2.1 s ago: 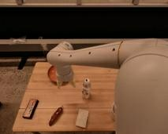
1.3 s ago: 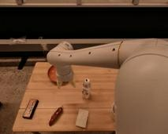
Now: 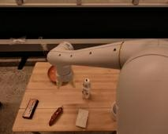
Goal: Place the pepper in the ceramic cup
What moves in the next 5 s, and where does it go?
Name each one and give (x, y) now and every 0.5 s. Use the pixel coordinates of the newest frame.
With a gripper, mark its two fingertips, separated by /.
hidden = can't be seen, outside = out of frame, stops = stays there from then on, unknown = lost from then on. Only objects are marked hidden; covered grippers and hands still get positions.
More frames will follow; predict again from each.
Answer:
dark red pepper: (56, 116) (56, 116) (56, 116) (56, 116) (56, 116) (56, 116) (56, 117) (56, 118) (54, 116) (54, 109) (55, 98)
robot's right gripper: (59, 89)/(75, 87) (58, 89)/(75, 88) (53, 101)/(70, 100) (52, 108)/(69, 106) (50, 112)/(66, 111) (49, 114)/(65, 113) (52, 114)/(64, 113) (57, 113)/(59, 113) (55, 112)/(57, 112) (54, 105)/(55, 105) (56, 93)/(57, 92)

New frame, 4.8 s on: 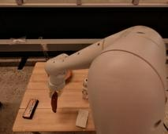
dark red pepper: (54, 101) (56, 94) (58, 88) (61, 86) (68, 86) (80, 86) (97, 88) (109, 90) (118, 94) (118, 98) (122, 101)
robot's right gripper: (54, 97)/(56, 97) (55, 89)/(56, 88) (56, 82)/(57, 81) (58, 80)/(59, 79) (62, 79)/(63, 78) (78, 79)/(79, 79) (97, 80)/(98, 80) (109, 82)/(110, 82) (119, 87)/(120, 87) (119, 91)/(120, 91) (122, 94)/(125, 95)

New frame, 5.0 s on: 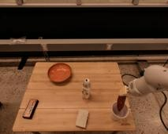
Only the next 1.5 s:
dark red pepper: (122, 101) (124, 103) (122, 103) (117, 111)
robot's right gripper: (122, 94)/(125, 95) (118, 96)/(134, 98) (116, 96)/(136, 99) (113, 90)/(133, 90)

